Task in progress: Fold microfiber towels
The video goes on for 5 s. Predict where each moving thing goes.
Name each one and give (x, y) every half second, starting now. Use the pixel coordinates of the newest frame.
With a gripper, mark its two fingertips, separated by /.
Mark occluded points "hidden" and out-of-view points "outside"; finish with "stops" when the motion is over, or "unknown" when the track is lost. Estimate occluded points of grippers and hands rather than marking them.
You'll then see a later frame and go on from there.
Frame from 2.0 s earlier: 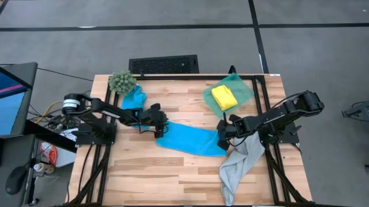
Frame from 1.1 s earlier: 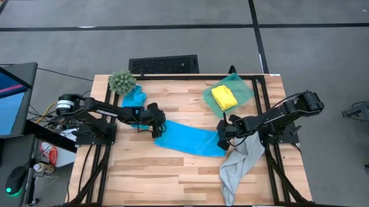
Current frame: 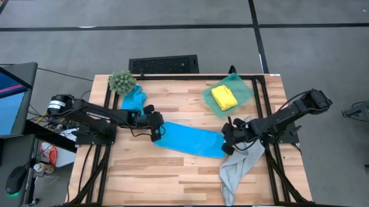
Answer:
blue microfiber towel: (190, 139) (189, 140) (189, 140) (191, 141) (193, 142) (194, 143) (196, 144) (196, 142) stops
robot's left gripper: (164, 123)/(164, 123) (161, 125)/(161, 125) (160, 123)/(161, 126) (170, 135)/(170, 139) (170, 141)/(170, 144) (176, 139)/(176, 142) (169, 145)/(168, 148) (165, 140)/(165, 140) (170, 109)/(170, 109) (182, 125)/(182, 125) (183, 144)/(183, 144)
robot's right gripper: (224, 138)/(224, 137) (224, 137)/(224, 137) (224, 138)/(226, 135) (218, 150)/(220, 145) (222, 160)/(223, 156) (222, 159)/(223, 155) (221, 161)/(221, 157) (217, 164)/(218, 161) (200, 166)/(200, 162) (210, 151)/(211, 147) (205, 163)/(206, 159)

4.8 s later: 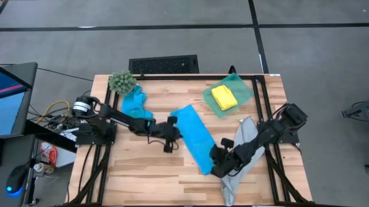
blue microfiber towel: (197, 139) (194, 141) (192, 142) (192, 142) (192, 141) (192, 141) (192, 140) (191, 140) (191, 138) (190, 136) (190, 135)
robot's left gripper: (183, 137)/(183, 137) (177, 158)/(177, 158) (184, 170)/(180, 176) (193, 176)/(189, 183) (191, 172)/(188, 178) (189, 172)/(189, 172) (190, 170)/(190, 170) (191, 167)/(191, 167) (190, 170)/(190, 170) (187, 170)/(187, 170) (180, 148)/(180, 148)
robot's right gripper: (212, 158)/(214, 154) (198, 165)/(198, 161) (208, 179)/(208, 172) (214, 184)/(212, 175) (211, 178)/(210, 169) (209, 178)/(207, 169) (207, 177)/(206, 169) (206, 173)/(205, 166) (207, 168)/(207, 167) (205, 168)/(205, 168) (202, 143)/(202, 142)

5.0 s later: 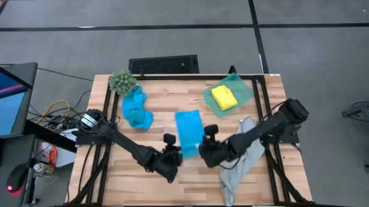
blue microfiber towel: (190, 135) (190, 131) (191, 127) (190, 125) (190, 125) (189, 124) (189, 123) (188, 123) (188, 123) (188, 131) (188, 137)
robot's left gripper: (180, 148)/(180, 148) (176, 130)/(176, 130) (175, 120)/(175, 120) (174, 116)/(174, 116) (175, 117)/(175, 117) (172, 115)/(172, 115) (176, 111)/(177, 115) (182, 127)/(182, 131) (186, 134)/(186, 136) (183, 143)/(183, 145) (183, 152)/(183, 154)
robot's right gripper: (202, 143)/(202, 142) (198, 123)/(198, 123) (197, 114)/(197, 113) (196, 111)/(196, 110) (196, 110)/(196, 109) (195, 107)/(195, 105) (198, 106)/(198, 102) (205, 129)/(204, 125) (201, 131)/(201, 126) (202, 143)/(202, 139) (202, 154)/(201, 149)

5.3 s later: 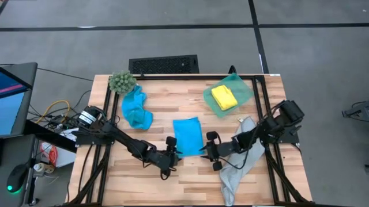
blue microfiber towel: (188, 137) (188, 137) (189, 138) (191, 139) (191, 132) (192, 125) (194, 118) (196, 113) (197, 110) stops
robot's left gripper: (183, 153)/(182, 158) (181, 153)/(179, 159) (180, 154)/(180, 156) (183, 154)/(183, 154) (184, 136)/(184, 136) (182, 127)/(182, 127) (184, 115)/(184, 116) (187, 109)/(187, 109) (189, 110)/(190, 115) (191, 112)/(191, 115) (189, 110)/(189, 113)
robot's right gripper: (200, 156)/(199, 150) (200, 155)/(199, 149) (200, 154)/(200, 152) (203, 151)/(203, 150) (202, 135)/(202, 134) (201, 125)/(201, 124) (203, 117)/(203, 116) (205, 111)/(206, 110) (207, 106)/(208, 105) (206, 104)/(207, 103) (205, 102)/(207, 98)

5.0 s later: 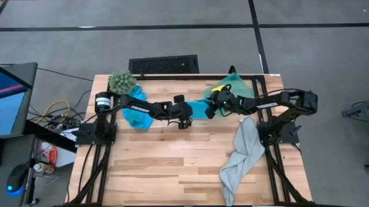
blue microfiber towel: (197, 109) (197, 110) (197, 129) (194, 145) (194, 144) (193, 144) (191, 144) (198, 134) (201, 125) (199, 136) (199, 136)
translucent green bin: (228, 95) (228, 95) (227, 97) (227, 103) stops
folded yellow towel: (224, 98) (224, 98) (223, 100) (223, 107) (223, 107) (223, 107) (223, 107) (223, 107) (223, 107) (224, 105) (225, 105)
robot's left gripper: (189, 110)/(189, 113) (184, 114)/(185, 117) (184, 135)/(185, 138) (184, 143)/(184, 147) (180, 143)/(180, 148) (173, 147)/(174, 153) (171, 147)/(172, 152) (168, 147)/(169, 152) (166, 148)/(168, 154) stops
robot's right gripper: (205, 102)/(207, 98) (202, 110)/(203, 107) (200, 126)/(201, 123) (200, 129)/(201, 126) (194, 139)/(196, 130) (191, 142)/(194, 135) (192, 141)/(192, 141) (197, 130)/(197, 129) (200, 122)/(200, 122) (198, 133)/(199, 130) (199, 135)/(202, 129)

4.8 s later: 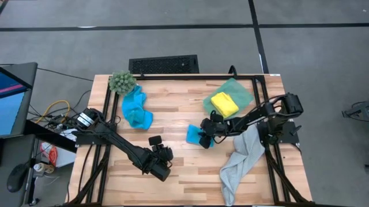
blue microfiber towel: (200, 136) (198, 136) (202, 137) (214, 110) (231, 93) (236, 92) (229, 97) (230, 98) stops
folded yellow towel: (225, 105) (225, 105) (225, 105) (225, 105) (225, 105) (225, 105) (220, 109) stops
robot's right gripper: (198, 133)/(201, 128) (199, 137)/(200, 134) (201, 134)/(201, 133) (212, 111)/(212, 111) (234, 86)/(235, 85) (235, 90)/(236, 90) (222, 99)/(222, 98) (229, 96)/(230, 96) (230, 96)/(231, 95) (230, 95)/(236, 91) (236, 95)/(240, 93)

